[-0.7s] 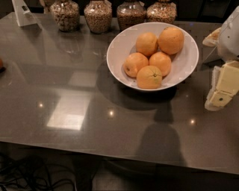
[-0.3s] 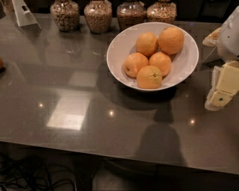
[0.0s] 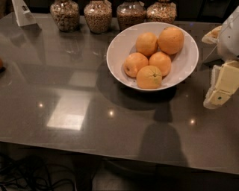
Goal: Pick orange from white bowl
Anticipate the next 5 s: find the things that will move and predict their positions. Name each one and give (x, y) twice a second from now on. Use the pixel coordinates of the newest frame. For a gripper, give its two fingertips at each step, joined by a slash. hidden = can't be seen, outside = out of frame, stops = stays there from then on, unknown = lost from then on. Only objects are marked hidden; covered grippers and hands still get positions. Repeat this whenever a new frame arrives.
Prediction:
robot gripper: (202, 40)/(207, 106) (196, 28)/(197, 94) (191, 18)/(190, 83) (185, 9)/(186, 73) (180, 0)/(181, 63) (176, 1)/(186, 62) (171, 9)/(181, 57) (166, 18)/(174, 54) (163, 21)/(172, 58) (163, 24)/(171, 58) (162, 26)/(171, 57)

